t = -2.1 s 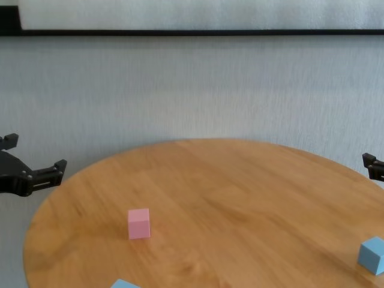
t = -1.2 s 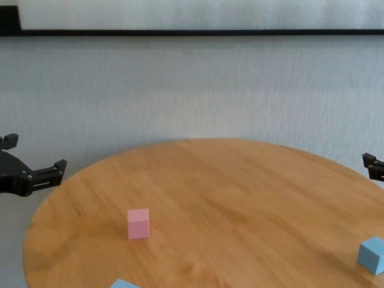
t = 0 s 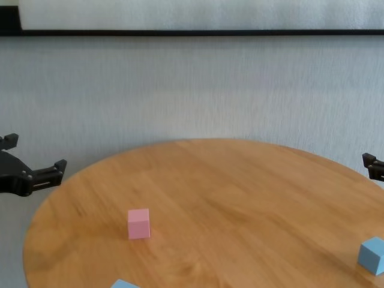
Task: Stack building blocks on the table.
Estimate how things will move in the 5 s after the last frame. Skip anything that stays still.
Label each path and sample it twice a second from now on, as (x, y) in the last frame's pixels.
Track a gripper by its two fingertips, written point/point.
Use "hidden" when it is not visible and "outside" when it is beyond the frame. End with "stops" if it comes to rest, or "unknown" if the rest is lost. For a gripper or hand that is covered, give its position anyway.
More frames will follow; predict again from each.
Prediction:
robot's left gripper: (28, 140)/(70, 165) (72, 181)/(104, 212) (98, 217)/(122, 252) (106, 237)/(130, 273) (110, 248)/(136, 287) (114, 252)/outside (112, 249)/(141, 287) (113, 250)/(144, 287) (117, 254)/outside (117, 265)/outside (116, 278)/outside

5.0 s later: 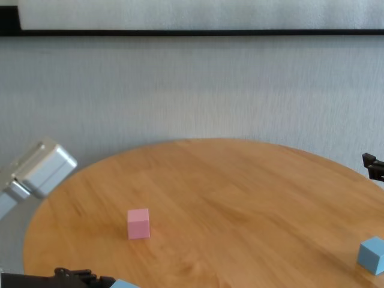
light blue cube: (125, 287) (125, 287) (125, 287) (123, 287) (117, 287) (115, 284) (124, 267) (158, 253) (201, 239) (215, 252) (237, 266)
robot's left gripper: (116, 278)/outside (117, 283)/outside (118, 285)/outside outside outside (124, 279)/outside (135, 254)/(147, 268) (173, 239)/(183, 254) (210, 233)/(220, 248) (230, 243)/(239, 259) (246, 254)/(256, 270)

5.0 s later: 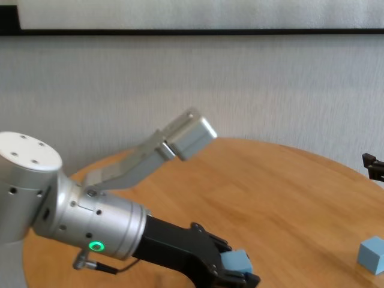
robot's left gripper: (246, 254)/(256, 270) (250, 254)/(259, 270) (247, 252)/(256, 268) (247, 249)/(258, 269) (248, 215)/(267, 243) (225, 156)/(253, 185) (185, 122)/(221, 148) (138, 105)/(178, 127) (121, 103)/(162, 123) (125, 104)/(166, 125) (128, 105)/(168, 125)
robot's right gripper: (361, 157)/outside (361, 157)/outside (361, 157)/outside (361, 157)/outside (361, 157)/outside (361, 157)/outside (361, 157)/outside (361, 157)/outside (361, 163)/outside (364, 186)/outside (363, 218)/outside

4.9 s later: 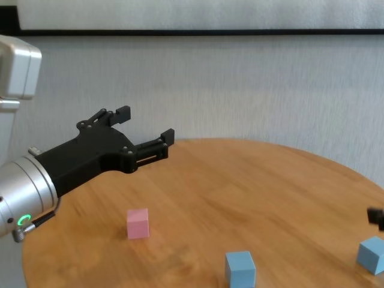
light blue cube: (375, 256) (375, 256) (375, 256) (375, 256) (375, 256) (375, 256) (375, 256) (375, 256) (363, 247) (348, 237) (332, 226)
robot's right gripper: (364, 213)/outside (360, 236)/outside (352, 246)/outside (346, 249)/outside (345, 250)/(383, 236) (345, 249)/(383, 236) (347, 249)/(382, 236) (353, 246)/(376, 238) (358, 245)/(373, 240) (352, 238)/(366, 232) (315, 221)/(327, 212)

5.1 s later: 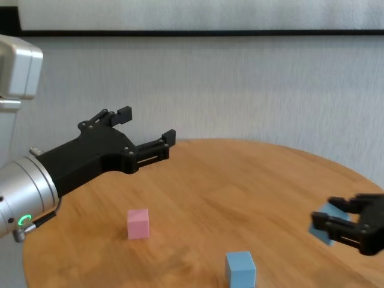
light blue cube: (329, 224) (299, 232) (269, 239) (246, 246) (247, 249) (247, 253) stops
robot's right gripper: (305, 220)/(317, 211) (259, 229)/(272, 218) (232, 236)/(245, 225) (226, 241)/(239, 230) (227, 244)/(240, 234) (227, 247)/(240, 237) (226, 249)/(241, 237) (220, 252)/(245, 233) (221, 221)/(257, 196) (253, 168)/(295, 140) (281, 140)/(328, 110)

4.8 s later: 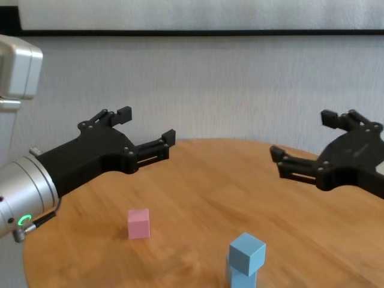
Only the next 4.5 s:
robot's left gripper: (129, 105)/(169, 126) (129, 105)/(169, 126) (129, 105)/(169, 126) (129, 105)/(169, 126) (128, 105)/(169, 126) (126, 114)/(168, 133) (123, 135)/(168, 149) (119, 157)/(167, 168) (110, 180)/(159, 189) (106, 188)/(153, 197)
robot's right gripper: (269, 151)/(314, 121) (288, 132)/(336, 106) (299, 116)/(349, 96) (301, 112)/(349, 95) (301, 114)/(345, 98) stops

